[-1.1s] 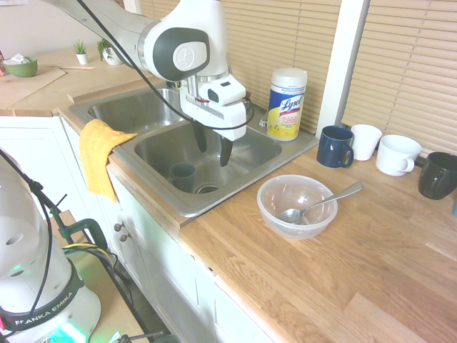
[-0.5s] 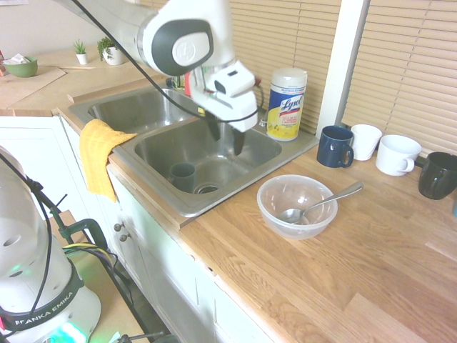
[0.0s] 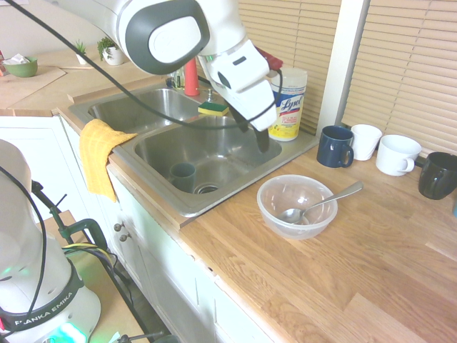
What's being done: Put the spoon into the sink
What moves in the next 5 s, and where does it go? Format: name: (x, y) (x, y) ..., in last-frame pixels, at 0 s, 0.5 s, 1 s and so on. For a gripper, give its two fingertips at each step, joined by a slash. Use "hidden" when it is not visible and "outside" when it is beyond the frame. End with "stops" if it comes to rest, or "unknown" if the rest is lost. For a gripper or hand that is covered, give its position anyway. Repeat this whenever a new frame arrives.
metal spoon: (320, 203) (320, 203) (320, 203) (320, 203) (320, 203) (320, 201) (322, 196) (313, 164) (257, 120) (243, 143) (229, 165)
robot gripper: (244, 131)/(264, 152) (276, 161)/(292, 184) (291, 176)/(304, 201) (299, 184)/(310, 209) (309, 194)/(316, 213) (313, 199)/(317, 210) (316, 197)/(318, 202) (308, 166)/(310, 171) (257, 124)/(259, 127) (242, 146)/(245, 149) (227, 168)/(230, 171)

